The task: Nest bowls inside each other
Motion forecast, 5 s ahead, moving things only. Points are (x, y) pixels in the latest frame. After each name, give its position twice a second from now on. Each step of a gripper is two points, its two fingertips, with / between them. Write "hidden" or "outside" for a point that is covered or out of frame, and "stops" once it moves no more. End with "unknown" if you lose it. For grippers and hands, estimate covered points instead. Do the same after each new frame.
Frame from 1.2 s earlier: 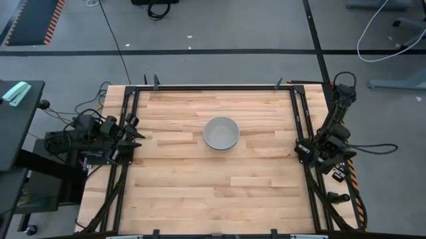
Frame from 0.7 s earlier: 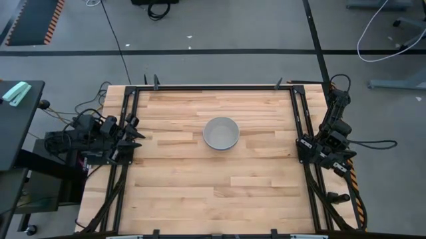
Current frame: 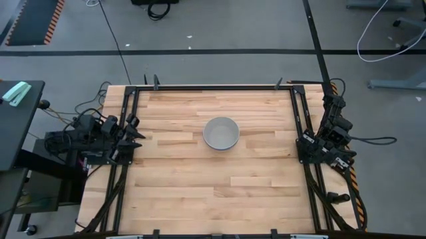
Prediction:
robot's left gripper: (146, 138)/(143, 145) (147, 138)/(143, 145) (147, 141)/(144, 147) (148, 144)/(144, 150) (152, 145)/(149, 151) (158, 144)/(156, 151) (159, 144)/(156, 151) (165, 149)/(163, 155) (166, 145)/(164, 151) stops
robot's right gripper: (323, 159)/(318, 155) (316, 159)/(312, 155) (314, 162)/(310, 159) (304, 156)/(300, 152) (288, 147)/(285, 143) (288, 149)/(285, 145) (286, 150)/(283, 146) (276, 155)/(273, 151) (270, 151)/(269, 147) stops

